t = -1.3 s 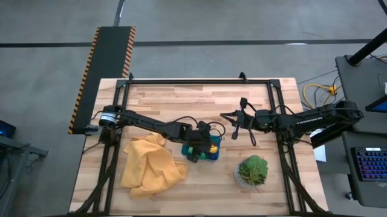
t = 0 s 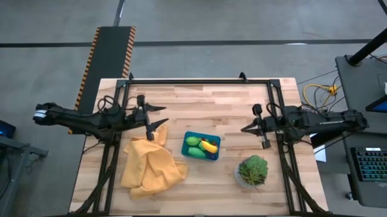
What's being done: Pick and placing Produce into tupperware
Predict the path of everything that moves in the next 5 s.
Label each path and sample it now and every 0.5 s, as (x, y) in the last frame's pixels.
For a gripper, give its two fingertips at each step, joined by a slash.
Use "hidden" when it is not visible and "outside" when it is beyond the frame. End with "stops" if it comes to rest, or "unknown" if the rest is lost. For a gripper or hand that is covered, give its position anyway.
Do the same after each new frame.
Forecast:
robot's left gripper: (164, 106)/(166, 115) (162, 106)/(165, 115) (162, 106)/(165, 115) (164, 108)/(167, 116) (160, 114)/(160, 117) (156, 125)/(156, 125) (152, 126)/(152, 126) stops
robot's right gripper: (240, 130)/(240, 130) (250, 131)/(250, 131) (248, 131)/(248, 131) (244, 134)/(244, 134) (244, 133)/(244, 133) stops

